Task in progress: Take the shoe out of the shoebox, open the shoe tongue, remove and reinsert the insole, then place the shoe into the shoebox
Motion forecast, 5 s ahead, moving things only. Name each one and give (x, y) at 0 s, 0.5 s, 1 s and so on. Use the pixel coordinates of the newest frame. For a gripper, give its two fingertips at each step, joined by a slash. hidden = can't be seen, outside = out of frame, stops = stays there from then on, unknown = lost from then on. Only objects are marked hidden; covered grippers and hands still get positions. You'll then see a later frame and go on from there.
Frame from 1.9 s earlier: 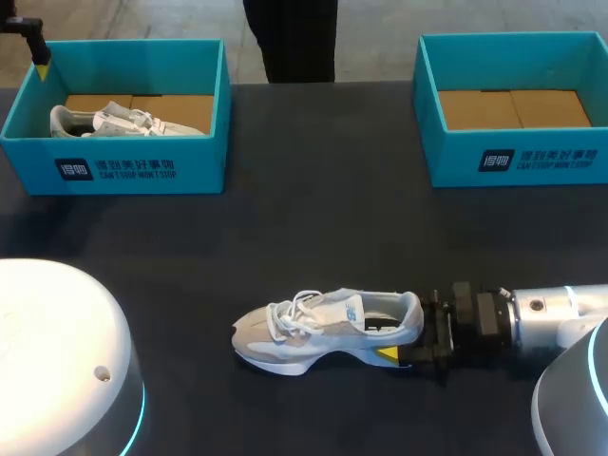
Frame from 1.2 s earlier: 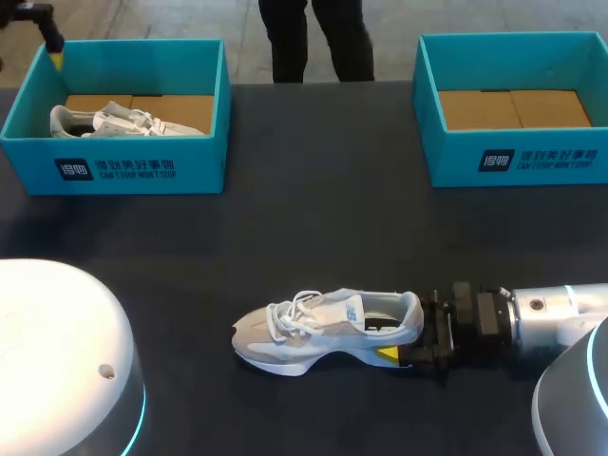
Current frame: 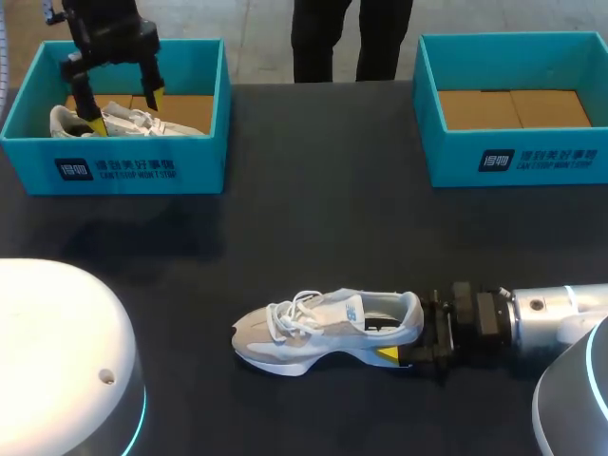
robot's left gripper: (151, 111)/(106, 135) (162, 123)/(124, 152) (190, 184)/(182, 222) (187, 192)/(198, 224) (214, 241)/(256, 266) (249, 293)/(307, 300) (295, 307)/(354, 313) (312, 304)/(370, 307) (315, 308)/(371, 313) (317, 309)/(369, 316) (315, 309)/(358, 316)

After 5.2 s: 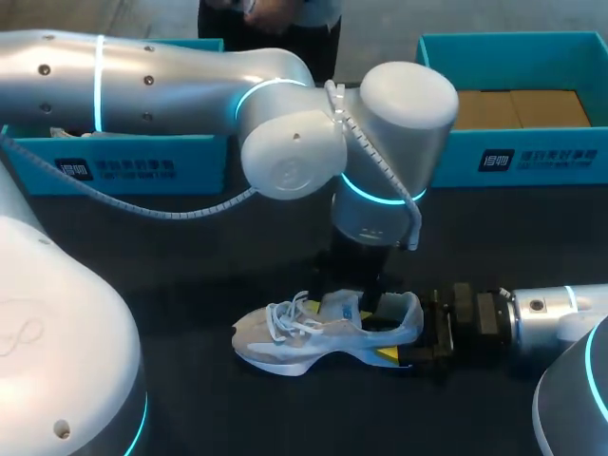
robot's left gripper: (319, 308)/(356, 315) (325, 306)/(351, 311) (320, 302)/(340, 305) (326, 300)/(328, 300) (303, 289)/(306, 290) (258, 299)/(261, 299) (245, 315)/(247, 315) (233, 313)/(250, 311) (221, 290)/(251, 294) (240, 252)/(260, 264) (276, 235)/(276, 236)

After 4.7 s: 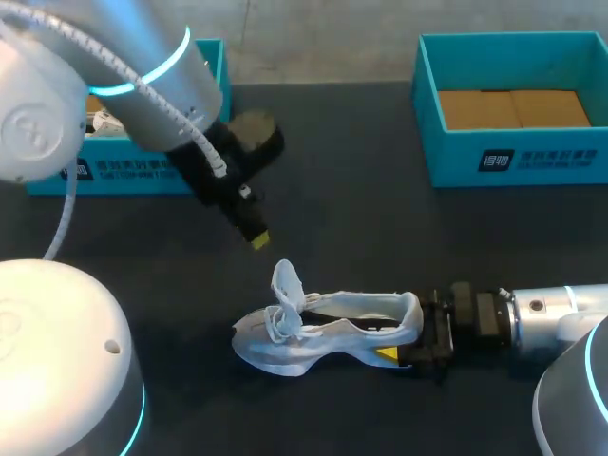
robot's left gripper: (253, 239)/(262, 247) (289, 246)/(289, 246) (319, 267)/(319, 268) (345, 291)/(345, 291) (358, 305)/(358, 305) (360, 312)/(360, 312) (360, 311)/(360, 312) (364, 323)/(364, 324) (344, 333)/(344, 334) (333, 343)/(333, 344) (340, 341)/(338, 354)

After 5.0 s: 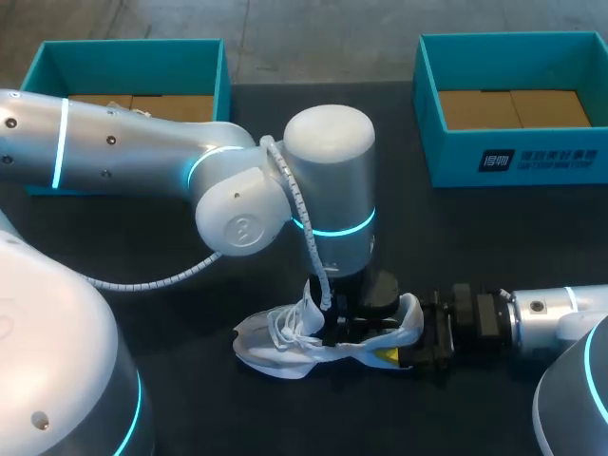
blue and black insole: (329, 338) hidden hidden hidden hidden hidden (329, 332) (327, 325) (328, 324) stops
robot's left gripper: (340, 341)/(338, 354) (345, 338)/(343, 352) (346, 333)/(345, 345) (346, 328)/(346, 340) (345, 322)/(344, 334) (346, 318)/(346, 323) (347, 317)/(347, 321) (342, 308)/(341, 311) (335, 301)/(334, 304) (342, 308)/(340, 315) (353, 296)/(349, 314)

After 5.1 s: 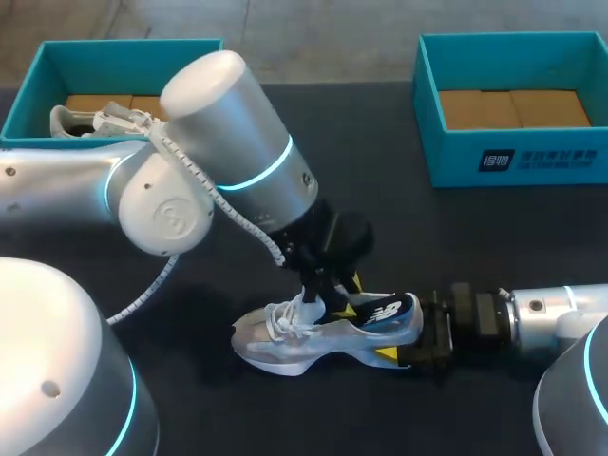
blue and black insole: (333, 324) (333, 324) (333, 324) (333, 324) (334, 323) (340, 320) (346, 316) (354, 313) stops
robot's left gripper: (354, 295)/(350, 314) (359, 303)/(354, 326) (372, 309)/(370, 333) (386, 310)/(387, 331) (392, 309)/(395, 328) (394, 316)/(395, 319) (401, 293)/(402, 296) (413, 287)/(413, 290) (407, 281)/(414, 307) (392, 287)/(398, 311) (392, 290)/(398, 310)

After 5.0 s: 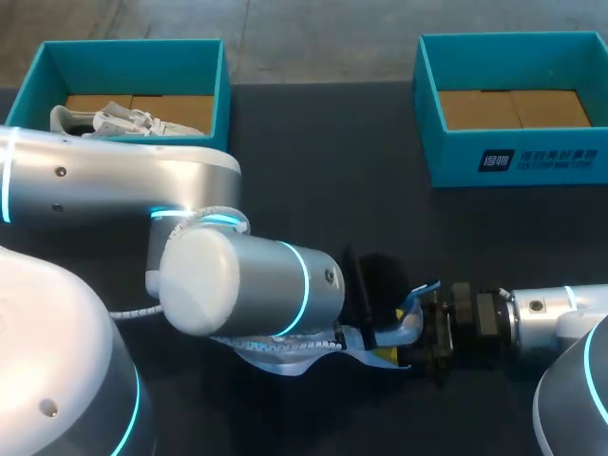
blue and black insole: (355, 313) (358, 311) (365, 309) (376, 301) (388, 294) (378, 279) (363, 261) (344, 240) (337, 225) (337, 216) (319, 201)
robot's left gripper: (392, 290)/(398, 310) (399, 298)/(400, 301) (408, 297)/(409, 301) (422, 288)/(423, 292) (431, 288)/(432, 291) (433, 279)/(434, 282) (422, 250)/(423, 252) (398, 231)/(399, 233) (386, 209)/(386, 211) (389, 192)/(390, 193) (361, 163)/(360, 164)

